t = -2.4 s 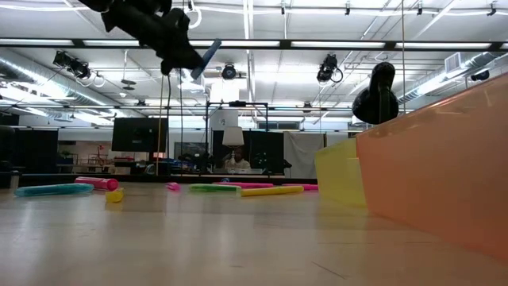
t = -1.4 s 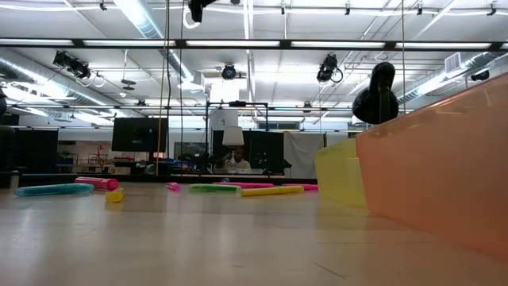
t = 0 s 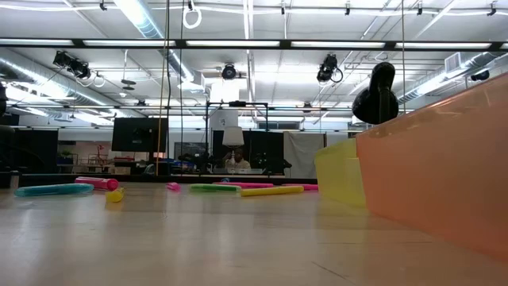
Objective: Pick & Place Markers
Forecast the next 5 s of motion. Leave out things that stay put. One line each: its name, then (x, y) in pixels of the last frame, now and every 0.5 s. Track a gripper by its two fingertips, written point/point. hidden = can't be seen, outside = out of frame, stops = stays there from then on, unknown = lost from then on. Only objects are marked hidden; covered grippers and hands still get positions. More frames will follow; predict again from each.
robot's right gripper: outside outside outside outside (347, 1)/(351, 5) (415, 33)/(421, 35) (475, 51)/(482, 52) (491, 122)/(499, 123) outside outside (492, 179)/outside

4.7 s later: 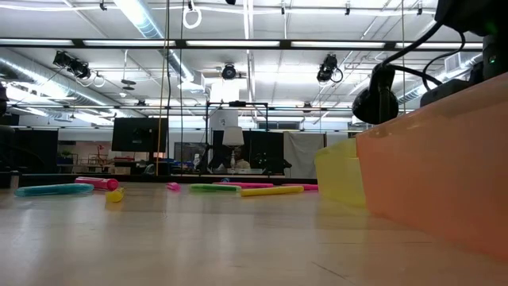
robot's left gripper: outside outside outside outside outside (265, 12)/outside (233, 62)/(244, 48) (219, 98)/(229, 88) (213, 131)/(224, 123) (212, 142)/(224, 138) (219, 144)/(227, 142)
robot's right gripper: (502, 185)/outside (463, 150)/(494, 160) (392, 76)/(408, 89) outside/(318, 14) outside outside outside outside stops

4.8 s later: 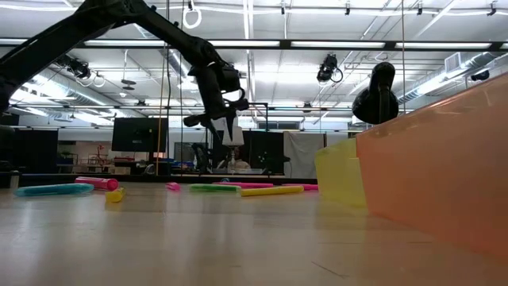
teal marker: (225, 181) (225, 181) (224, 181) (223, 181) (222, 179) (223, 170) (229, 142) (237, 106) (240, 61) (238, 20) hidden
robot's left gripper: (221, 143)/(231, 140) (220, 144)/(227, 142) (220, 161)/(230, 160) (219, 181)/(229, 181) (222, 183)/(228, 183) (226, 176)/(231, 175) (233, 144)/(237, 143) (241, 104)/(245, 102) (242, 50)/(245, 47) (238, 3)/outside outside

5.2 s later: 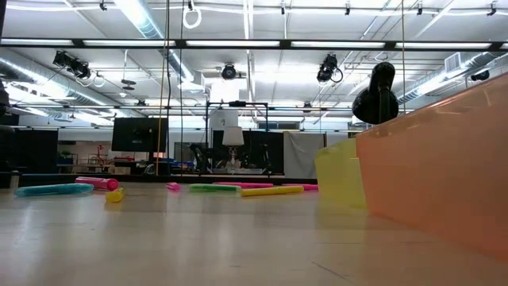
robot's right gripper: outside outside outside outside outside outside outside outside outside (340, 5)/(343, 11) (408, 41)/(413, 45)

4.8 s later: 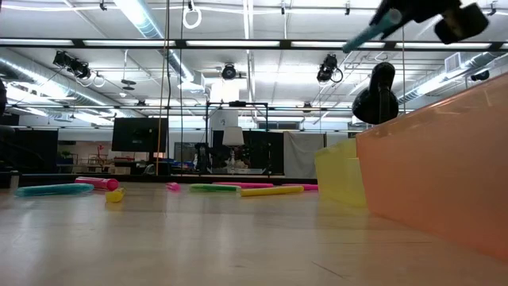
teal marker: (371, 31) (464, 60) (498, 70) hidden hidden hidden hidden hidden hidden hidden hidden
robot's left gripper: outside outside outside outside outside outside outside outside outside (192, 1)/outside (158, 64)/(134, 56)
robot's right gripper: (375, 28)/(380, 33) (477, 57)/(486, 60) outside outside outside outside outside (443, 90)/(460, 100) (381, 11)/(386, 27) outside outside

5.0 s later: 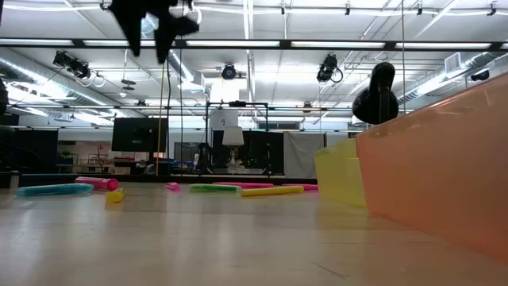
thick pink marker: (97, 184) (97, 184) (97, 184) (97, 184) (106, 179) (136, 146) (179, 82) (211, 20) hidden hidden hidden
robot's left gripper: (158, 64)/(134, 56) (116, 130)/(88, 124) (96, 174)/(65, 171) (97, 185)/(68, 185) (87, 186)/(76, 186) (112, 161)/(105, 161) (165, 104)/(162, 102) (210, 45)/(209, 41) outside outside outside

